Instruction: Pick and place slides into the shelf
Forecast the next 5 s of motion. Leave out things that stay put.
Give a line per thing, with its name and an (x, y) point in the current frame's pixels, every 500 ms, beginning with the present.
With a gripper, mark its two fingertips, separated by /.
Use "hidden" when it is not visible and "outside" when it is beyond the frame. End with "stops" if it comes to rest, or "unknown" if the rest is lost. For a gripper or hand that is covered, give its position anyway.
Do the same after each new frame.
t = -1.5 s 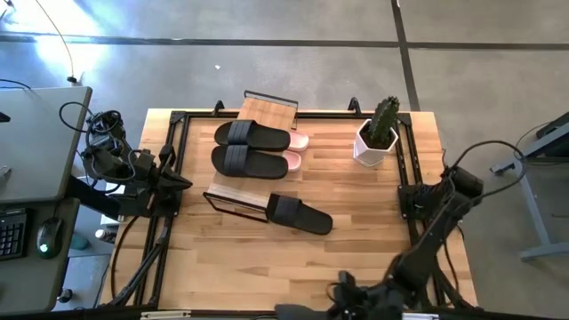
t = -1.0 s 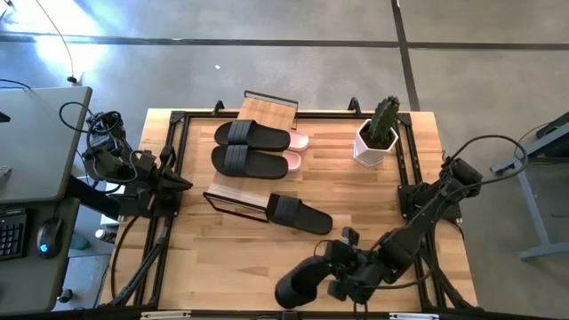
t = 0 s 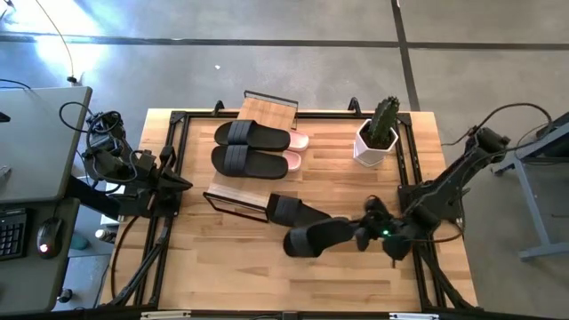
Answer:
black slide sandal: (320, 236) (327, 216) (333, 195) (337, 184) (339, 183) (330, 185) (319, 187) (312, 188) stops
robot's right gripper: (343, 226)/(344, 225) (359, 212)/(359, 212) (364, 192)/(365, 192) (366, 180)/(367, 180) (364, 182)/(365, 182) (353, 185)/(355, 185) (341, 189)/(343, 190) (339, 189)/(343, 190) (341, 188)/(349, 190) (344, 189)/(353, 189) (360, 195)/(361, 195)

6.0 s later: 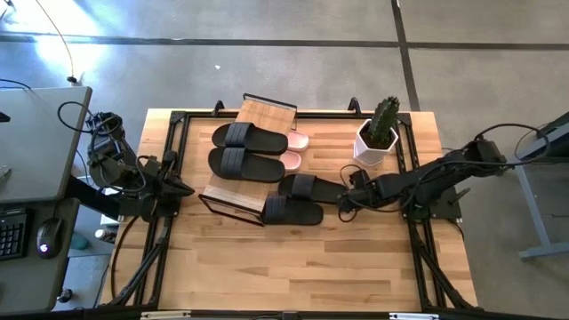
black slide sandal: (313, 189) (313, 189) (313, 189) (309, 188) (300, 187) (282, 186) (268, 185) (266, 185) stops
robot's right gripper: (352, 195)/(352, 195) (352, 196)/(352, 196) (352, 196)/(352, 196) (345, 194)/(345, 194) (335, 190)/(335, 190) (319, 189)/(319, 189) (301, 187)/(301, 187) (297, 186)/(297, 186) (306, 181)/(306, 181) (340, 188)/(340, 188) (343, 222)/(343, 222)

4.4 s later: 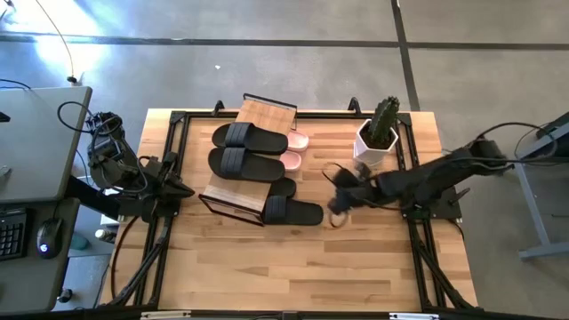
black slide sandal: (288, 211) (288, 211) (288, 211) (284, 210) (275, 209) (266, 208) (259, 207) (252, 205) (251, 205) (244, 204) (244, 204)
robot's right gripper: (331, 182)/(331, 182) (345, 222)/(345, 222) (330, 218)/(330, 218) (323, 217)/(323, 217) (309, 217)/(309, 217) (300, 213)/(300, 213) (289, 217)/(289, 217) (285, 212)/(285, 212) (284, 214)/(284, 214) (278, 213)/(278, 213) (289, 210)/(289, 210)

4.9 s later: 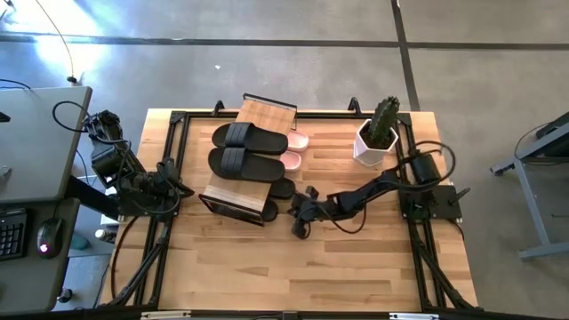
robot's right gripper: (287, 212)/(287, 212) (293, 198)/(293, 198) (295, 189)/(295, 189) (290, 190)/(290, 190) (287, 189)/(287, 189) (286, 188)/(286, 188) (290, 187)/(290, 187) (305, 170)/(305, 170) (305, 168)/(305, 168) (302, 162)/(302, 162) (303, 161)/(303, 161)

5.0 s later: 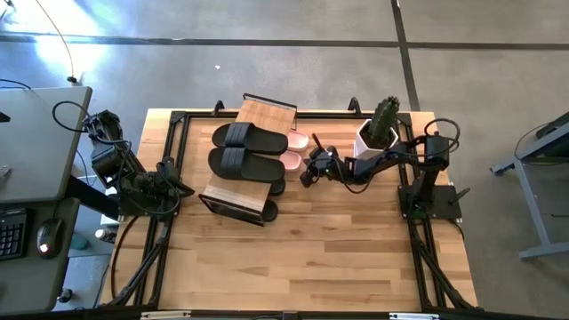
pink slide sandal: (280, 139) (280, 139) (280, 139) (280, 139) (280, 139) (280, 139) (277, 138) (271, 137) stops
robot's left gripper: (195, 192)/(195, 193) (195, 192)/(195, 193) (195, 192)/(195, 193) (195, 192)/(195, 193) (195, 192)/(195, 193) (195, 192)/(195, 192) (195, 192)/(195, 192) (195, 192)/(195, 192) (195, 192)/(195, 193) (197, 186)/(197, 187) (188, 150)/(188, 151)
robot's right gripper: (303, 161)/(303, 161) (300, 163)/(300, 163) (293, 161)/(293, 161) (299, 157)/(299, 157) (308, 149)/(308, 149) (307, 143)/(307, 143) (305, 143)/(305, 143) (301, 144)/(301, 144) (299, 144)/(299, 144) (303, 146)/(303, 146) (311, 147)/(311, 147)

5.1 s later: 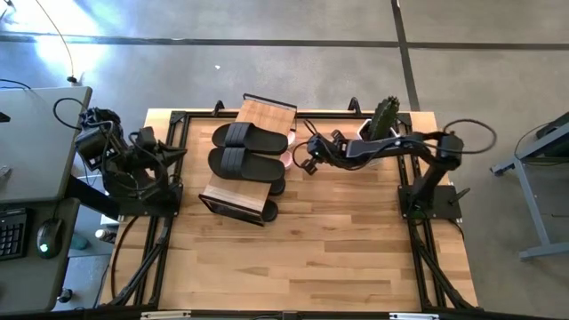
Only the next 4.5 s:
robot's left gripper: (188, 150)/(188, 151) (191, 178)/(191, 178) (194, 224)/(194, 225) (208, 201)/(208, 201) (209, 186)/(209, 186) stops
robot's right gripper: (312, 149)/(312, 149) (335, 182)/(335, 182) (322, 240)/(322, 240) (295, 155)/(295, 155) (285, 123)/(285, 123) (281, 134)/(281, 134) (284, 136)/(284, 136) (299, 134)/(299, 134) (310, 177)/(310, 177) (292, 176)/(292, 176)

